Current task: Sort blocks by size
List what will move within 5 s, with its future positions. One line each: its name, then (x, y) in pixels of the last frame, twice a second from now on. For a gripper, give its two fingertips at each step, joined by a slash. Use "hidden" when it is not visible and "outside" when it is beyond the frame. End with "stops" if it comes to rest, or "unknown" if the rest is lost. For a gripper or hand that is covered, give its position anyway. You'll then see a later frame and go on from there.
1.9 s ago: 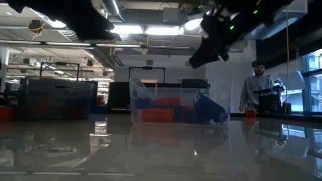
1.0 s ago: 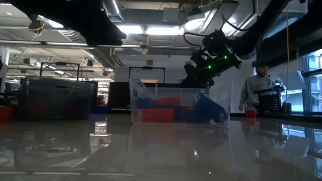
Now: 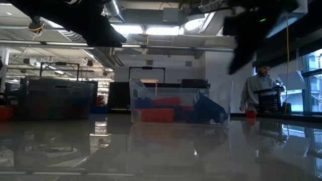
robot's right gripper: (230, 70)/(230, 75) outside outside outside outside outside outside outside outside outside (301, 92)/(297, 93)

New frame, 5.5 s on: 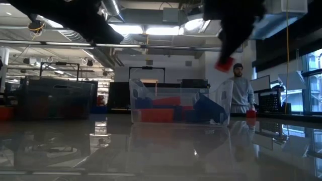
small red block: (224, 64) (189, 63) (180, 73) (174, 79) (174, 82) hidden hidden hidden hidden hidden hidden
robot's left gripper: (120, 42)/(123, 39) (114, 38)/(114, 33) (113, 39)/(113, 35) (110, 38)/(110, 33) (105, 41)/(105, 36) stops
robot's right gripper: (222, 64)/(221, 65) (188, 63)/(189, 63) (178, 71)/(180, 72) (173, 80)/(175, 80) (172, 80)/(175, 80) (177, 71)/(182, 71) (235, 46)/(235, 50) outside/(314, 50) outside outside outside

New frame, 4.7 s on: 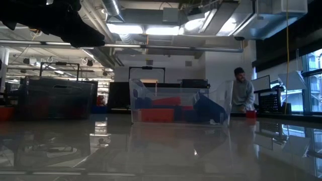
small dark block: hidden hidden (316, 60) (225, 51) (189, 66) (185, 83) hidden hidden hidden hidden hidden
robot's right gripper: outside outside outside (220, 55)/(219, 55) (186, 68)/(188, 68) (178, 87)/(183, 88) (193, 64)/(197, 66) (290, 48)/(279, 54) outside outside outside

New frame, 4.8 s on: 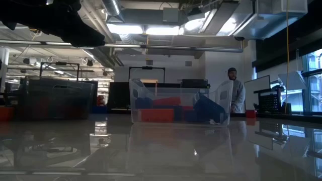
robot's left gripper: (105, 43)/(104, 38) (105, 43)/(104, 38) (105, 43)/(104, 38) (106, 41)/(105, 36) (105, 41)/(105, 36) (105, 41)/(105, 36) (105, 43)/(105, 37) (103, 51)/(107, 46) (91, 64)/(101, 65) (94, 95)/(103, 96) (94, 106)/(103, 108)
robot's right gripper: outside outside outside outside (225, 49)/(224, 53) (190, 61)/(193, 63) (175, 82)/(180, 84) (174, 64)/(181, 67) (166, 45)/(169, 52) (164, 48)/(166, 55) (161, 54)/(164, 60)

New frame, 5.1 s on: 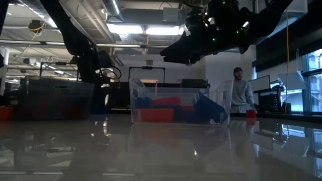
long blue block: (99, 110) (99, 110) (124, 73) (148, 47) (164, 66) (179, 109) stops
large blue block: (209, 108) (209, 108) (209, 108) (209, 108) (209, 110) (207, 115) stops
robot's left gripper: (95, 107)/(103, 109) (98, 110)/(101, 111) (119, 77)/(120, 77) (146, 49)/(145, 45) (156, 56)/(154, 50) (125, 57)/(127, 55) (84, 84)/(90, 86) (77, 101)/(78, 102) (77, 104)/(77, 104) (79, 106)/(79, 106) (91, 108)/(91, 108)
robot's right gripper: (161, 54)/(164, 60) (161, 55)/(164, 61) (181, 52)/(185, 55) (189, 58)/(193, 61) (189, 59)/(194, 63) (189, 61)/(193, 64) (188, 65)/(192, 69) (185, 69)/(190, 71) stops

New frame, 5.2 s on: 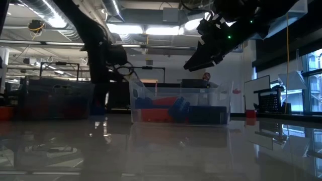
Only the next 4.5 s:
long blue block: (96, 110) (97, 110) (97, 111) (101, 105) (119, 76) (139, 74) (161, 90) (169, 100) stops
robot's left gripper: (103, 107)/(103, 107) (105, 99)/(105, 100) (98, 107)/(99, 109) (97, 115)/(98, 116) (115, 86)/(116, 86) (150, 55)/(149, 51) (168, 68)/(166, 63) (151, 56)/(150, 48) (111, 71)/(115, 72) (90, 95)/(93, 97)

